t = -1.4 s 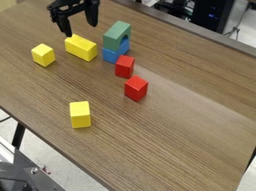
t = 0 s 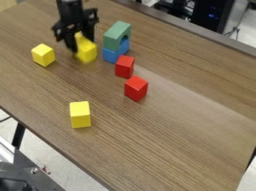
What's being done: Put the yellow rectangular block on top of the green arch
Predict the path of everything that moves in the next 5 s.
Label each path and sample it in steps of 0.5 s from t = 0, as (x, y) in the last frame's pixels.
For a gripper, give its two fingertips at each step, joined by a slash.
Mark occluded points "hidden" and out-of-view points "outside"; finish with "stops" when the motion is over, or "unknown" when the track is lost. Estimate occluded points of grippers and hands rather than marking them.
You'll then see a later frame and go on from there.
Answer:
yellow rectangular block: (83, 47) (82, 42) (82, 33) (87, 19) (88, 15) (107, 22) (116, 26) (116, 20) (116, 19) stops
black robot gripper: (75, 52)/(92, 43) (73, 47)/(92, 38) (71, 37)/(93, 31) (76, 22)/(99, 20) (76, 16)/(100, 16) (95, 21)/(119, 25) (105, 24)/(128, 30) (106, 18)/(125, 23) (107, 16)/(125, 22) stops

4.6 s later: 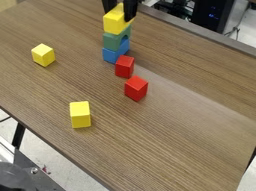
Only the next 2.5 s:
yellow rectangular block: (119, 19) (116, 18) (113, 17) (111, 18) (109, 21) (110, 21)
black robot gripper: (109, 16)/(127, 22) (107, 15)/(124, 21) (103, 14)/(120, 20) (102, 15)/(119, 21) (99, 18)/(116, 24) (100, 18)/(118, 24)

